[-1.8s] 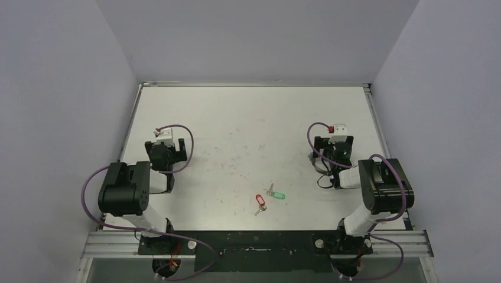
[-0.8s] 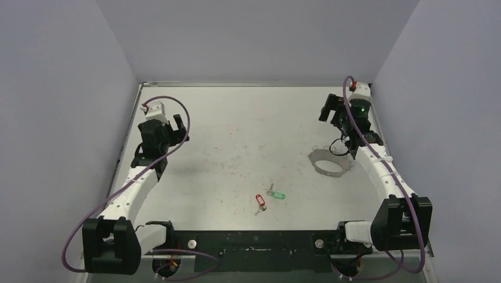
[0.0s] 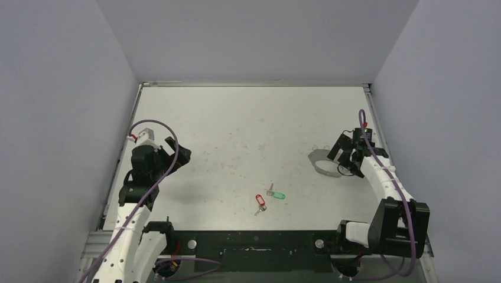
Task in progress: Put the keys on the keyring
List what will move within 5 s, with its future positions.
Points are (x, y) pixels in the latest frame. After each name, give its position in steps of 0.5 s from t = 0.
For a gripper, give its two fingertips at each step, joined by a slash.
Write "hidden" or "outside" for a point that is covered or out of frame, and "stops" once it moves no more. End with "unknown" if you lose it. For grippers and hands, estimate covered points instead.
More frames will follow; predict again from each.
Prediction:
large grey metal keyring: (330, 163) (330, 163) (330, 163) (330, 163) (330, 163) (330, 163) (330, 162) (311, 160) (281, 162) (267, 163) (266, 164)
robot's left gripper: (170, 163)/(189, 151) (190, 163)/(209, 155) (197, 153)/(218, 147) (196, 148)/(216, 143) (194, 152)/(214, 147) (200, 159)/(219, 153) (204, 160)/(222, 154) (204, 159)/(222, 153) (205, 161)/(223, 155) (225, 166)/(238, 161) (241, 165)/(250, 162)
robot's right gripper: (331, 159)/(352, 171) (315, 156)/(337, 165) (309, 161)/(331, 168) (296, 161)/(318, 164) (280, 164)/(301, 164) (310, 145)/(334, 150) (304, 159)/(326, 163) (277, 155)/(298, 156) (250, 165)/(269, 162) (283, 159)/(302, 164) (277, 164)/(290, 167)

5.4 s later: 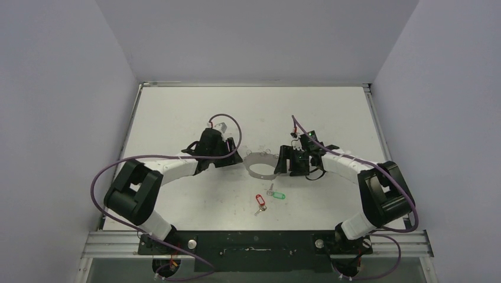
robot's left gripper: (231, 162)/(241, 160) (237, 165)/(246, 163) (240, 164)/(249, 162) (241, 164)/(248, 162) (249, 165)/(256, 165) (246, 163)/(255, 163) (214, 153)/(225, 152) (197, 154)/(210, 152) (198, 157)/(211, 154) stops
robot's right gripper: (275, 173)/(290, 174) (275, 169)/(291, 171) (275, 167)/(288, 168) (274, 163)/(286, 164) (271, 156)/(283, 157) (275, 155)/(290, 154) (252, 150)/(264, 148) (240, 162)/(248, 161) (237, 156)/(242, 156) (245, 156)/(246, 156) (239, 165)/(240, 164)

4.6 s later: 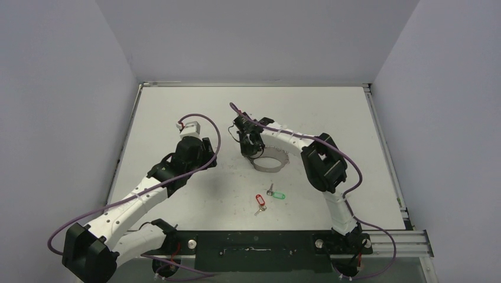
large grey metal keyring: (268, 159) (264, 159) (259, 159) (254, 162) (250, 170) (247, 179) (246, 179) (247, 176) (249, 180) (248, 179) (241, 176)
robot's left gripper: (202, 158)/(214, 156) (202, 157)/(214, 155) (200, 155)/(212, 153) (205, 156)/(217, 157) (223, 155)/(231, 160) (235, 164)/(238, 170) (238, 162)/(241, 170) (242, 165)/(244, 172) (244, 167)/(246, 173) (245, 169)/(245, 171) (239, 164)/(240, 166)
robot's right gripper: (245, 156)/(246, 156) (238, 168)/(240, 168) (244, 165)/(245, 164) (250, 161)/(251, 160) (251, 160)/(252, 158) (249, 166)/(249, 164) (247, 169)/(247, 168) (246, 170)/(246, 168) (245, 172)/(245, 170) (245, 171)/(245, 169) (245, 179)/(244, 160)

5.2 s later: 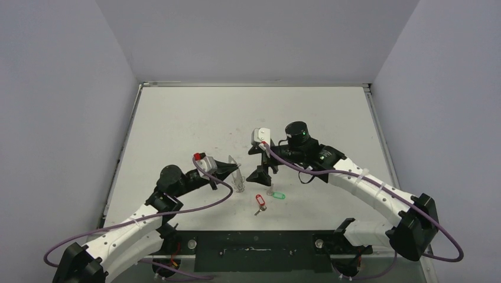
large grey metal keyring: (236, 174) (236, 180) (234, 181) (231, 181) (233, 182) stops
key with green tag: (275, 193) (275, 193) (275, 193) (277, 194) hidden (267, 197) (267, 197) (268, 198) (267, 197) (264, 194) (266, 189)
robot's left gripper: (237, 165)/(238, 166) (233, 166)/(234, 168) (229, 169)/(230, 171) (228, 173)/(229, 174) stops
robot's right gripper: (246, 179)/(248, 153) (262, 157)/(281, 141) (270, 182)/(289, 173) (271, 195)/(285, 189) (263, 201)/(273, 197) (262, 194)/(270, 190) (263, 192)/(269, 188) (263, 194)/(268, 190) (264, 194)/(268, 190) (265, 193)/(266, 192) (269, 185)/(270, 185)

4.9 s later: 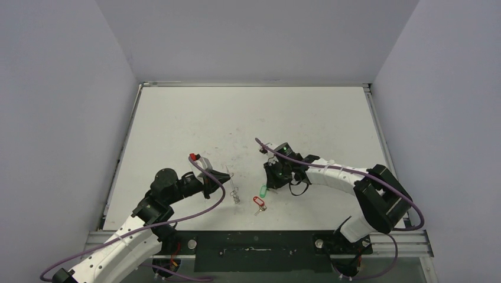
key with green tag: (266, 190) (266, 181) (264, 177) (254, 179) (244, 181) (239, 180) stops
robot's right gripper: (268, 186)/(269, 185) (268, 178)/(269, 177) (266, 172)/(267, 171) (250, 176)/(250, 175) (243, 175)/(244, 173) (239, 175)/(240, 173) (239, 172)/(240, 171) stops

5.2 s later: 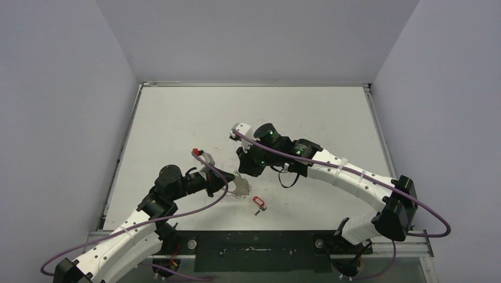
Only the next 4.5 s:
robot's left gripper: (234, 175)/(234, 176) (234, 175)/(234, 177) (234, 175)/(234, 177) (233, 175)/(234, 177) (226, 171)/(232, 177) (226, 177)/(234, 180) (237, 161)/(244, 166) (247, 153)/(251, 158) (252, 154)/(255, 157) (254, 156)/(255, 158)
robot's right gripper: (239, 171)/(240, 170) (238, 173)/(239, 172) (238, 175)/(240, 172) (235, 176)/(242, 167) (253, 167)/(264, 161) (257, 171)/(266, 168) (266, 162)/(275, 161) (270, 161)/(279, 160) stops

